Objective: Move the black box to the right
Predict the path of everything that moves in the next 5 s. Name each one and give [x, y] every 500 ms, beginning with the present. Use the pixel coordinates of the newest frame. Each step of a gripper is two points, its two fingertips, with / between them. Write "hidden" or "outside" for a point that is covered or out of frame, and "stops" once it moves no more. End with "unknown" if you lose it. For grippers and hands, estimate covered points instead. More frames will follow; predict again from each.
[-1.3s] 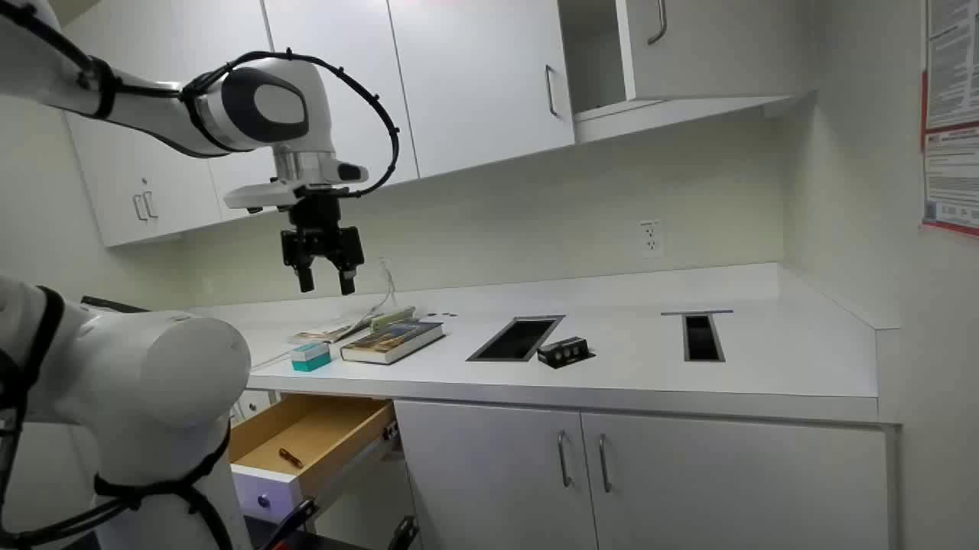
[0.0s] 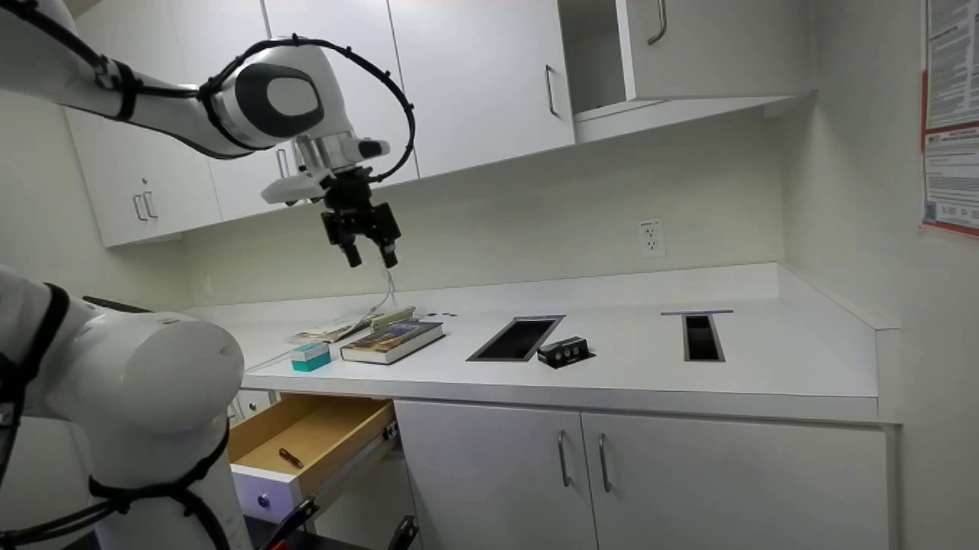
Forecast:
black box: [564, 351] [564, 351] [564, 351] [564, 351] [564, 351] [564, 351] [564, 351] [564, 351] [564, 351] [565, 348] [575, 334]
gripper: [391, 266]/[357, 266] [474, 256]/[443, 255] [479, 259]/[450, 258] [525, 281]/[500, 275] [563, 306]/[538, 298] [566, 312]/[542, 304] [563, 332]/[540, 325] [568, 342]/[545, 334] [573, 350]/[557, 344] [572, 349]/[562, 346] [581, 331]/[566, 332]

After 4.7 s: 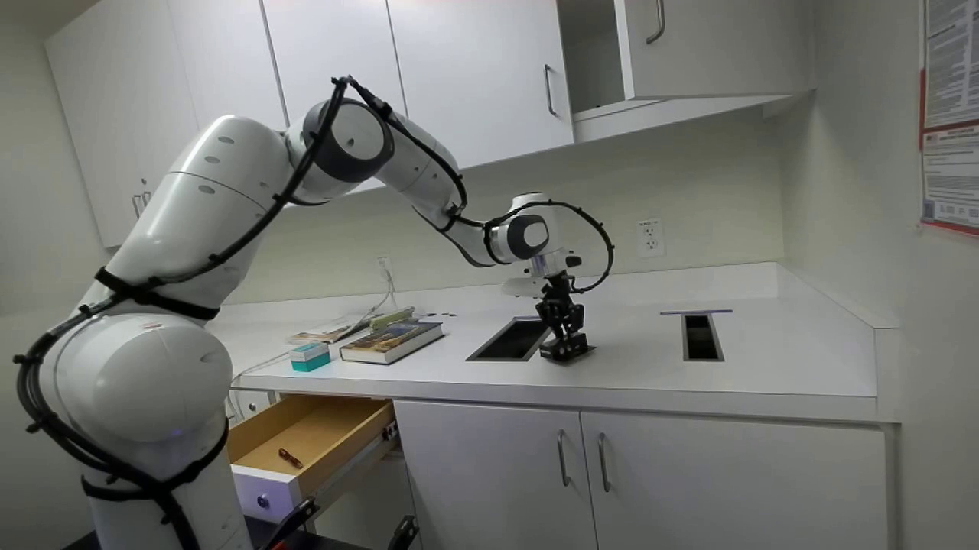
black box: [566, 347] [579, 328] [584, 330] [608, 334] [633, 325] [625, 333] stops
gripper: [574, 346]/[562, 343] [585, 325]/[570, 326] [591, 325]/[575, 327] [612, 331]/[595, 335] [633, 323]/[617, 328] [627, 328]/[611, 332] [626, 309]/[597, 319] [619, 301]/[585, 311] [602, 291]/[569, 298] [590, 289]/[556, 294] [579, 283]/[543, 289]

